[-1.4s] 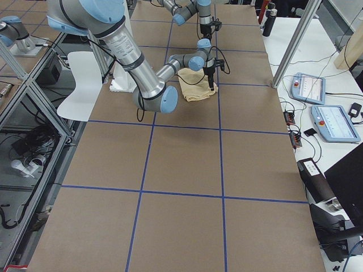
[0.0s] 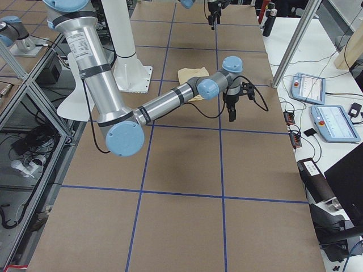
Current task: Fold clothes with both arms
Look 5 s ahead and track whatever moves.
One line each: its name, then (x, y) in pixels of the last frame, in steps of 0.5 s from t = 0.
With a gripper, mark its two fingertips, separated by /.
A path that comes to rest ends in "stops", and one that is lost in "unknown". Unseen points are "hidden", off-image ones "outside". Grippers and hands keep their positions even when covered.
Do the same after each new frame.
robot's left gripper: (218, 25)/(213, 30) (222, 4)/(216, 10) outside/(210, 1) outside outside outside stops
robot's right gripper: (228, 108)/(231, 121) (213, 154)/(219, 171) (193, 172)/(197, 192) (191, 163)/(192, 183) (192, 161)/(193, 180) stops

